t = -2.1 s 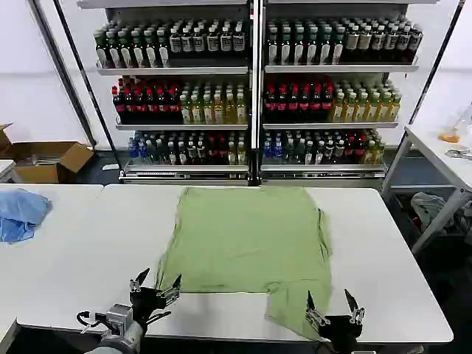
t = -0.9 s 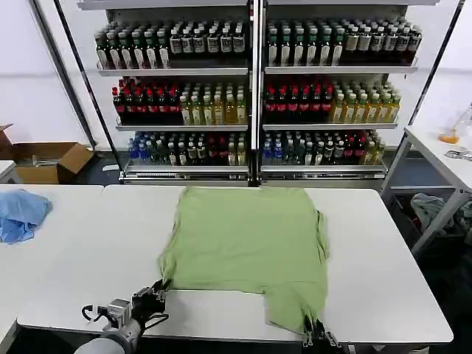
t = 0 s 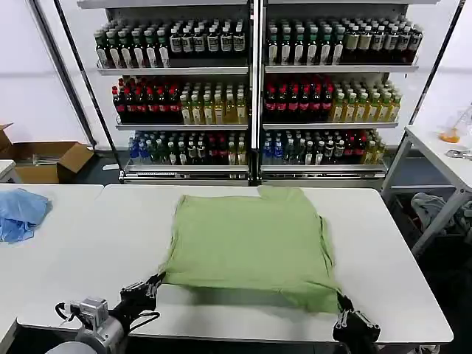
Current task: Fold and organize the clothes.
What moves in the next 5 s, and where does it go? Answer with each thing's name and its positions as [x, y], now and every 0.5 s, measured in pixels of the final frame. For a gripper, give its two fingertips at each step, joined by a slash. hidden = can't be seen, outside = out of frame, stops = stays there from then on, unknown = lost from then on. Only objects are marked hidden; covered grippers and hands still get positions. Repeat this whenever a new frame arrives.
green shirt: [253, 246] [254, 237] [253, 234] [252, 234] [251, 234] [251, 233] [251, 234] [251, 242] [253, 259] [254, 268] [254, 268]
robot's left gripper: [166, 272]/[167, 272] [167, 261]/[167, 261] [173, 251]/[174, 251] [167, 245]/[190, 250] [162, 248]/[185, 252] [177, 254]/[177, 254] [178, 256]/[179, 256] [175, 264]/[176, 264] [164, 285]/[188, 291] [156, 283]/[182, 290] [152, 255]/[177, 259]
robot's right gripper: [340, 279]/[340, 279] [339, 255]/[339, 255] [336, 237]/[336, 237] [316, 242]/[342, 237] [319, 255]/[345, 252] [321, 265]/[321, 265] [318, 266]/[318, 266] [326, 277]/[326, 277] [315, 307]/[344, 303] [331, 289]/[362, 284] [322, 248]/[350, 245]

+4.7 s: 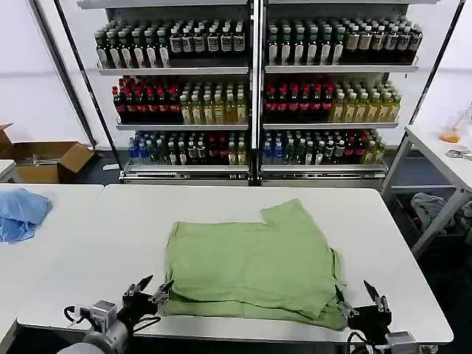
green shirt: [254, 268] [253, 268] [253, 268] [253, 268] [252, 268] [251, 268] [251, 268] [251, 267] [251, 268] [250, 280] [250, 281]
robot's left gripper: [152, 274]/[178, 280] [155, 244]/[179, 248] [166, 225]/[188, 228] [173, 219]/[194, 221] [185, 222]/[186, 222] [186, 225]/[187, 225] [185, 222]/[186, 222] [180, 217]/[181, 217] [175, 224]/[176, 224] [172, 244]/[173, 244] [162, 253]/[184, 256]
robot's right gripper: [332, 273]/[362, 269] [315, 234]/[340, 231] [297, 210]/[319, 208] [290, 203]/[311, 202] [296, 208]/[296, 208] [295, 212]/[295, 212] [295, 210]/[295, 210] [301, 203]/[301, 203] [310, 212]/[310, 212] [318, 239]/[318, 239] [305, 251]/[331, 250]

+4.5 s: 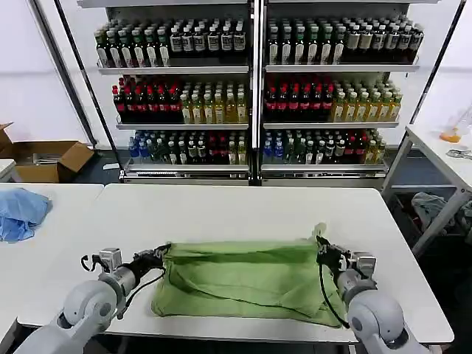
green shirt: [250, 280] [250, 281] [250, 283] [250, 284] [250, 284] [246, 282] [212, 273] [186, 266] [196, 268] [206, 270] [214, 271]
robot's left gripper: [172, 244]/[173, 244] [162, 253]/[184, 256] [153, 243]/[178, 246] [159, 254]/[184, 255] [174, 266]/[174, 266] [174, 266]/[174, 266] [140, 248]/[141, 248] [126, 223]/[127, 223] [187, 232]/[187, 232] [218, 240]/[239, 238] [220, 235]/[241, 234]
robot's right gripper: [318, 239]/[318, 239] [305, 251]/[331, 250] [309, 255]/[335, 254] [311, 259]/[338, 258] [311, 258]/[337, 257] [310, 256]/[337, 255] [310, 251]/[337, 249] stops

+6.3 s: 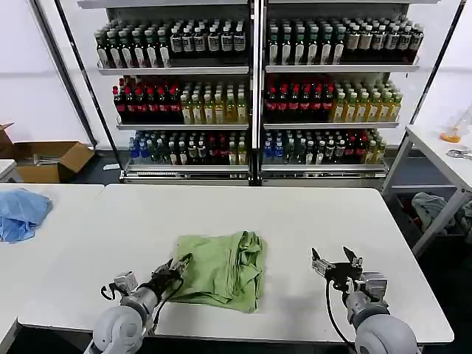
green shirt: [215, 271] [189, 262] [127, 237] [117, 235] [170, 245] [205, 244] [223, 242] [232, 241] [233, 241] [243, 237] [255, 232]
robot's left gripper: [187, 256]/[187, 256] [175, 247]/[175, 247] [100, 210]/[101, 209] [130, 212]/[130, 212] [211, 239]/[212, 239] [251, 222]/[273, 225] [241, 206]/[264, 206] [179, 211]/[202, 208] [160, 217]/[184, 214] stops
robot's right gripper: [312, 246]/[339, 244] [313, 245]/[340, 245] [314, 240]/[341, 240] [313, 242]/[341, 241] [315, 238]/[342, 236] [315, 234]/[343, 232] [299, 231]/[324, 230] [271, 225]/[293, 227] [273, 223]/[273, 223] [276, 220]/[276, 220] [283, 205]/[304, 204]

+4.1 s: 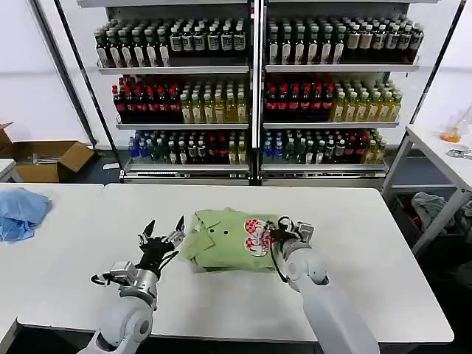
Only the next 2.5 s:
green shirt: [233, 240] [245, 236] [255, 232] stops
robot's right gripper: [273, 222]/[273, 222] [280, 217]/[280, 217] [288, 203]/[310, 201] [310, 211]/[335, 209] [328, 223]/[357, 223] [333, 226]/[364, 226]

